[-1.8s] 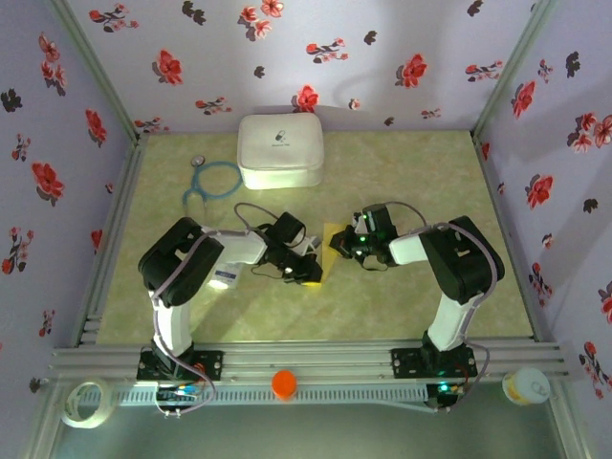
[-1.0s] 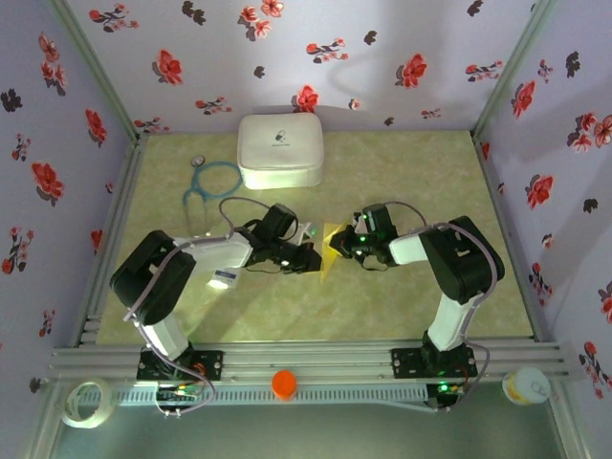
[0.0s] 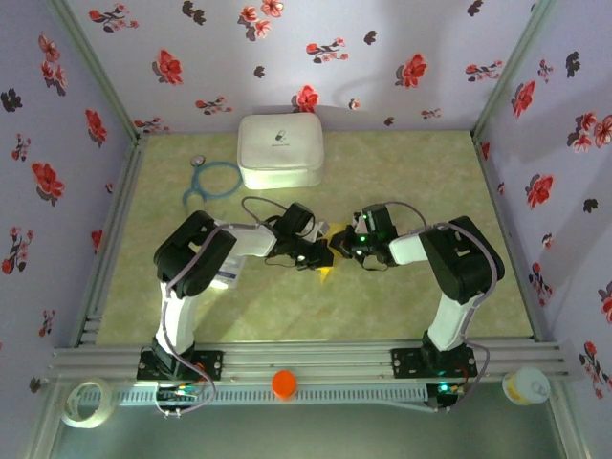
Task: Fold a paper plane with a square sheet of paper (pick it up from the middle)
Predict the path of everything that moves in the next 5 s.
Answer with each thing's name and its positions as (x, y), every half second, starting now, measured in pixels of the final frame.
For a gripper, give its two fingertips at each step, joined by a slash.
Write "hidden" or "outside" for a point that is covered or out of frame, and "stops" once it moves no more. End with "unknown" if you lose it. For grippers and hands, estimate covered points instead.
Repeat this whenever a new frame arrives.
robot's left gripper: (334, 267)/(334, 267) (324, 278)/(325, 278) (321, 278)/(321, 278) (336, 264)/(336, 264) (328, 277)/(328, 277) (321, 292)/(321, 292) (324, 257)/(324, 257) (333, 257)/(333, 257) (331, 263)/(331, 263) stops

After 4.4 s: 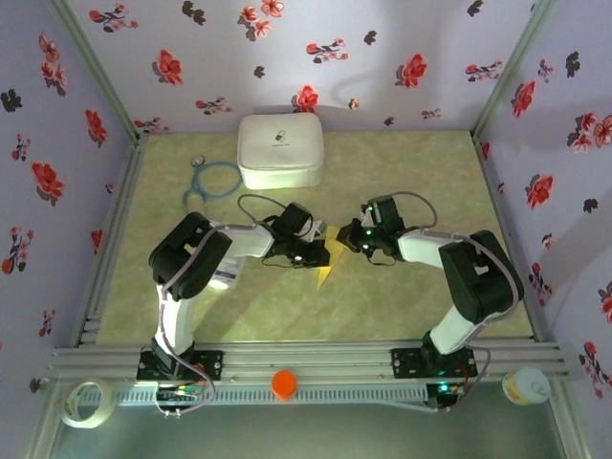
robot's right gripper: (337, 239)/(338, 239) (331, 246)/(332, 246) (335, 240)/(336, 240) (346, 230)/(347, 231) (357, 220)/(358, 221) (333, 247)/(333, 247) (334, 254)/(334, 255) (341, 238)/(341, 239) stops

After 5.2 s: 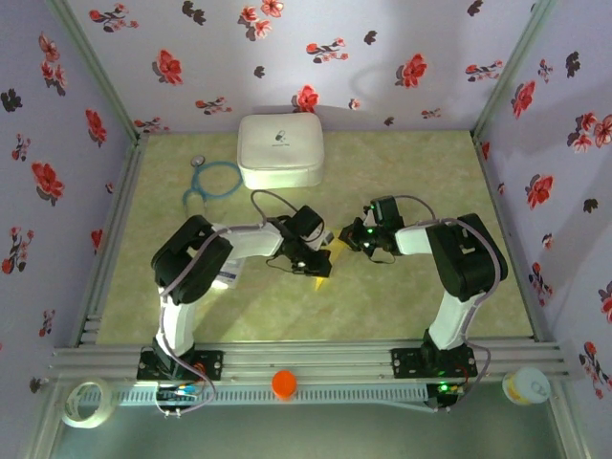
robot's left gripper: (329, 277)/(329, 277) (317, 267)/(317, 267) (305, 252)/(308, 252) (309, 257)/(313, 255) (315, 259)/(319, 258) (316, 262)/(321, 261) (320, 261)/(325, 259) (320, 262)/(325, 261) (324, 265)/(329, 263) stops
robot's right gripper: (340, 239)/(340, 239) (337, 238)/(339, 239) (342, 235)/(347, 240) (336, 248)/(341, 252) (336, 250)/(340, 254) (337, 254)/(339, 257) (337, 257)/(340, 259) stops

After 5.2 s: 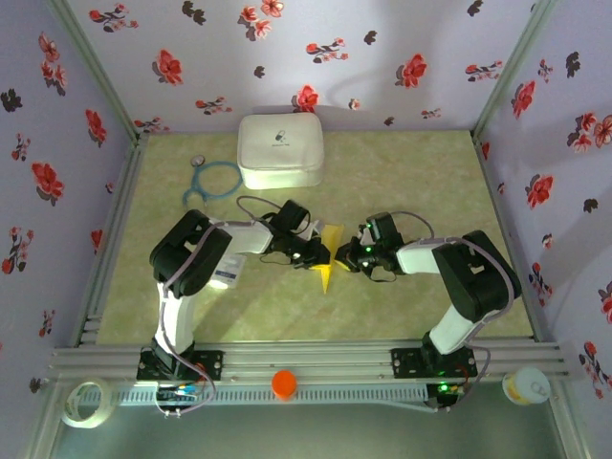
yellow paper plane: (329, 251) (317, 248) (302, 240) (297, 244) (298, 245) stops
robot's left gripper: (328, 266)/(331, 265) (320, 259)/(320, 259) (303, 250)/(303, 250) (297, 255)/(298, 255) (296, 257)/(299, 257) (295, 259)/(299, 259) (294, 260)/(299, 261) (294, 260)/(302, 261) stops
robot's right gripper: (334, 259)/(336, 261) (335, 257)/(337, 259) (337, 256)/(339, 258) (336, 253)/(340, 256) (336, 251)/(340, 254) (336, 251)/(340, 254) (336, 252)/(340, 255) (337, 253)/(341, 257) (341, 251)/(345, 254) (345, 253)/(350, 257) (346, 252)/(350, 256)

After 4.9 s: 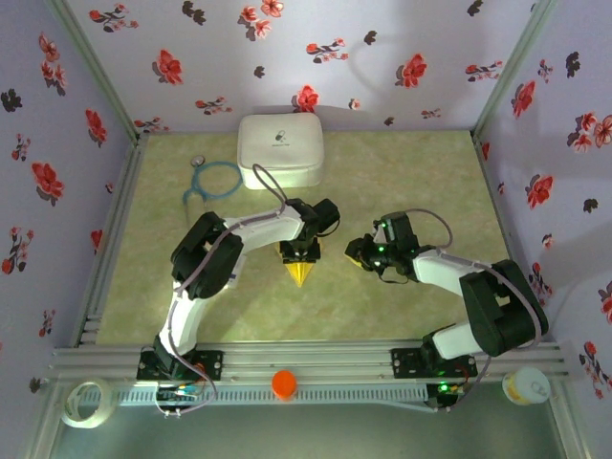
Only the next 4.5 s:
robot's left gripper: (293, 261)/(304, 260) (293, 257)/(306, 257) (290, 246)/(303, 245) (232, 221)/(264, 219) (167, 225)/(203, 221) (168, 222)/(204, 219) (165, 214)/(199, 210) (162, 218)/(195, 213) stops
robot's right gripper: (346, 252)/(350, 256) (347, 254)/(351, 258) (350, 246)/(357, 251) (394, 208)/(422, 219) (412, 216)/(441, 221) (415, 209)/(445, 214) (418, 212)/(450, 220) stops

